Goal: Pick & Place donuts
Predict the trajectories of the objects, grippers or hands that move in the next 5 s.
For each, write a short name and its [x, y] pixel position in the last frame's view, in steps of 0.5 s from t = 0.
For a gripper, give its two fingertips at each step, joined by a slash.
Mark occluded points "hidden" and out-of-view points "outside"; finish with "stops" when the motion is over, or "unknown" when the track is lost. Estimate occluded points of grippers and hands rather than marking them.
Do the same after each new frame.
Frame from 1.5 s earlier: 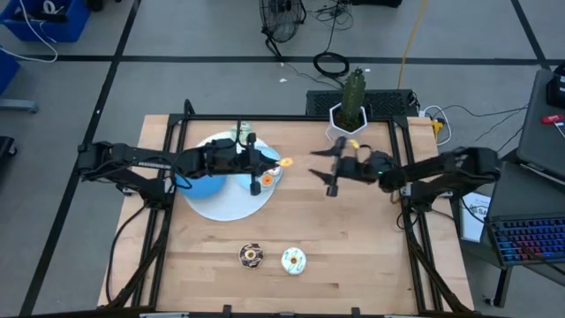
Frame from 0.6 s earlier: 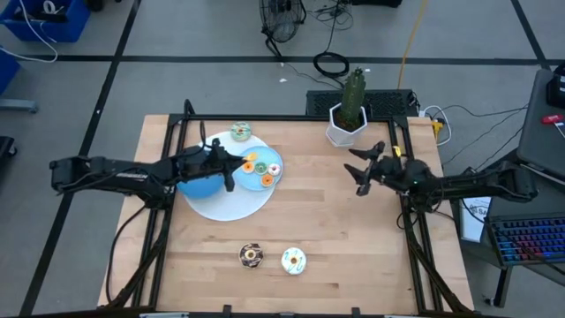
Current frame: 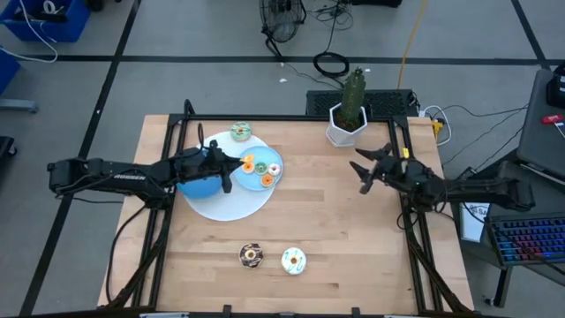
small yellow donut: [248, 159] [250, 166] [251, 173] [252, 179] stops
robot's left gripper: [245, 161]/[245, 161] [244, 174]/[244, 174] [248, 181]/[248, 181] [250, 181]/[250, 181] [249, 175]/[253, 183] [248, 151]/[254, 161] [233, 119]/[242, 126] [226, 122]/[236, 127] [229, 130]/[241, 136] [233, 130]/[240, 133] [238, 130]/[238, 130]

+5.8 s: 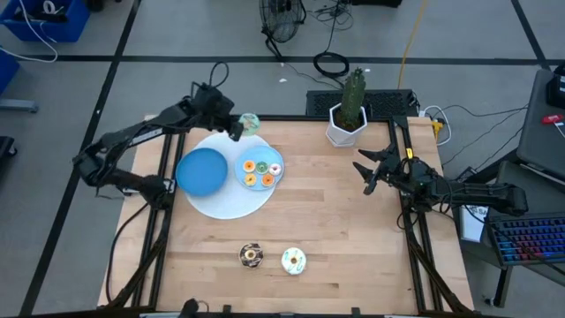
large green frosted donut: [248, 125] [222, 145] [195, 158] [189, 168] [189, 171] [188, 170] stops
robot's left gripper: [241, 125]/[242, 126] [216, 144]/[218, 145] [188, 155]/[189, 155] [185, 167]/[186, 167] [182, 167]/[188, 169] [188, 161]/[199, 166] [191, 144]/[204, 150] [220, 127]/[230, 134] [224, 133]/[232, 145] [204, 152]/[209, 164] [202, 159]/[205, 172]
robot's right gripper: [352, 164]/[358, 154] [352, 164]/[358, 154] [352, 164]/[358, 154] [352, 164]/[358, 154] [352, 164]/[358, 154] [352, 164]/[358, 154] [352, 164]/[358, 154] [349, 183]/[350, 171] [348, 201]/[345, 188] [326, 223]/[323, 209] [303, 259]/[299, 245]

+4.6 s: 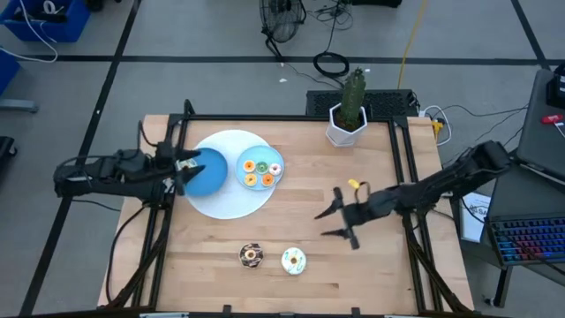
white donut with blue drizzle: [294, 261] [294, 261] [294, 261] [294, 261] [294, 261] [294, 261] [294, 261] [295, 262] [296, 263] [292, 266] [283, 274]
robot's right gripper: [320, 232]/[316, 218] [300, 266]/[296, 252] [297, 278]/[293, 265] [296, 274]/[293, 261] [297, 275]/[294, 262] [296, 275]/[294, 262] [296, 274]/[294, 264] [295, 270]/[295, 268] [296, 271]/[295, 269] [292, 272]/[292, 270] [284, 280]/[284, 278]

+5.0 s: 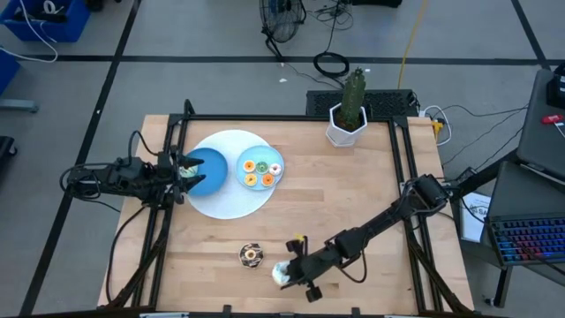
white donut with blue drizzle: [283, 274] [278, 268] [272, 262] [267, 240] [262, 218] [262, 190] [257, 163] [245, 165] [240, 187] stops
robot's left gripper: [206, 161]/[208, 175] [206, 161]/[208, 175] [206, 161]/[208, 175] [206, 161]/[208, 175] [206, 161]/[208, 175] [206, 161]/[208, 175] [206, 161]/[208, 175] [206, 161]/[208, 175] [204, 157]/[206, 171] [218, 167]/[219, 182] [237, 186]/[234, 202]
robot's right gripper: [284, 280]/[284, 278] [284, 290]/[283, 289] [274, 271]/[273, 270] [267, 239]/[267, 238] [267, 219]/[268, 217] [262, 198]/[263, 197] [254, 168]/[255, 167] [243, 170]/[244, 169] [241, 191]/[241, 190] [242, 194]/[241, 192] [243, 198]/[243, 197]

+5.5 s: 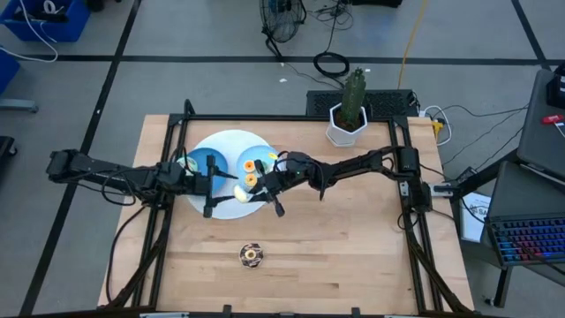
white donut with blue drizzle: [241, 193] [242, 195] [236, 184] [227, 159] [210, 145] hidden hidden hidden [212, 164] stops
robot's left gripper: [240, 178]/[239, 194] [245, 186]/[243, 198] [237, 178]/[237, 179] [224, 153]/[225, 154] [202, 141]/[203, 141] [206, 146]/[207, 146] [202, 159]/[204, 160] [204, 158]/[211, 164] [210, 148]/[224, 160] [212, 147]/[220, 164] [202, 145]/[208, 161]
robot's right gripper: [243, 198]/[243, 197] [243, 198]/[243, 197] [243, 196]/[241, 190] [248, 195]/[245, 186] [249, 197]/[246, 189] [250, 197]/[247, 190] [249, 197]/[246, 190] [252, 203]/[248, 195] [257, 213]/[251, 206] [266, 249]/[260, 241] [261, 265]/[255, 257]

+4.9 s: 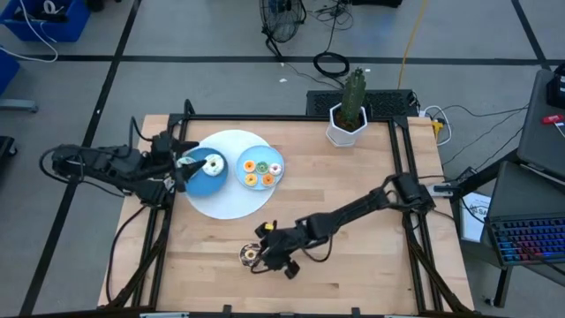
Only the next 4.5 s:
chocolate sprinkled donut: [251, 255] [251, 255] [252, 253] [256, 219] [259, 189] [252, 174] [251, 176] [249, 178] [243, 172] [234, 163]
robot's left gripper: [202, 143]/[209, 160] [202, 147]/[208, 163] [202, 148]/[208, 163] [208, 153]/[215, 168] [224, 161]/[233, 175] [233, 163]/[243, 175] [241, 166]/[249, 180] [245, 175]/[245, 176] [243, 170]/[243, 171] [231, 161]/[231, 161]
robot's right gripper: [263, 263]/[257, 255] [256, 263]/[251, 255] [260, 255]/[257, 251] [257, 225]/[257, 225] [262, 191]/[262, 191] [256, 175]/[256, 175] [251, 176]/[251, 176] [251, 177]/[251, 176] [249, 199]/[250, 193] [280, 211]/[282, 202]

